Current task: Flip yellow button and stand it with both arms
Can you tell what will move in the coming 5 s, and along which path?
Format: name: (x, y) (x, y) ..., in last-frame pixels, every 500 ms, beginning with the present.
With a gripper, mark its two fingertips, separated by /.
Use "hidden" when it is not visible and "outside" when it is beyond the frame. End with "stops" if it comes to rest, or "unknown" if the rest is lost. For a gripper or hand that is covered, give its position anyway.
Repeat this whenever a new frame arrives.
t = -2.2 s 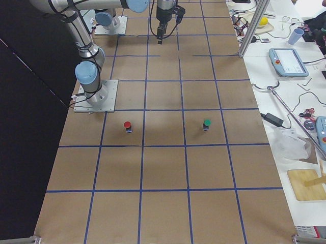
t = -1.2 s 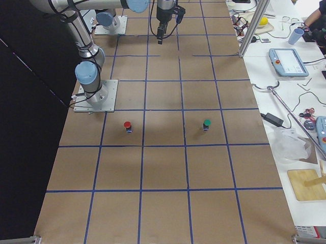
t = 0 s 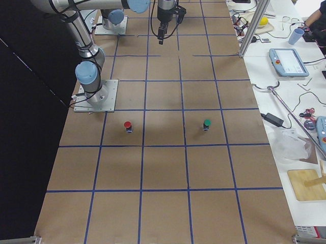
black robot gripper: (161, 44)/(161, 39) (164, 45)/(164, 40) (162, 47)/(162, 43) (160, 48)/(159, 43) (158, 48)/(157, 43) (156, 47)/(155, 42) (154, 47)/(153, 42) (153, 45)/(151, 40) (153, 40)/(151, 36) (153, 35)/(150, 31) (154, 26)/(150, 22)

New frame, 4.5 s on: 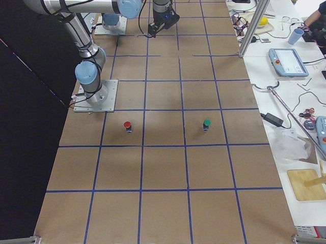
black robot gripper: (153, 36)/(150, 32) (154, 27)/(150, 23) (154, 17)/(151, 13) (154, 8)/(152, 4) (156, 3)/(153, 1) outside outside outside outside outside outside

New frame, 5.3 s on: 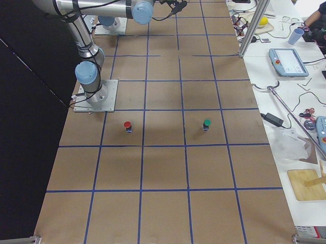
yellow push button: hidden hidden (174, 36) (169, 56) (164, 79) (165, 97) (168, 111) (169, 119) (170, 121) (170, 123) (169, 125)
black robot gripper: outside outside (176, 38)/(171, 36) (171, 58)/(165, 56) (167, 80)/(160, 78) (168, 97)/(162, 96) (171, 111)/(165, 109) (173, 119)/(166, 117) (174, 121)/(167, 119) (174, 123)/(167, 121) (175, 124)/(167, 122)

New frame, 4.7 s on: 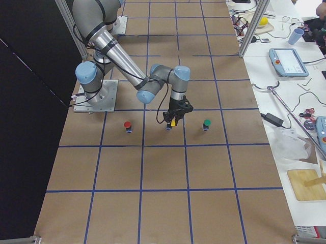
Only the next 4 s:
black robot gripper: (175, 125)/(168, 123) (175, 124)/(166, 122) (174, 118)/(164, 116) (170, 105)/(162, 102) (165, 89)/(160, 86) (159, 70)/(156, 66) (154, 51)/(153, 47) (152, 43)/(152, 39) (153, 46)/(153, 41)

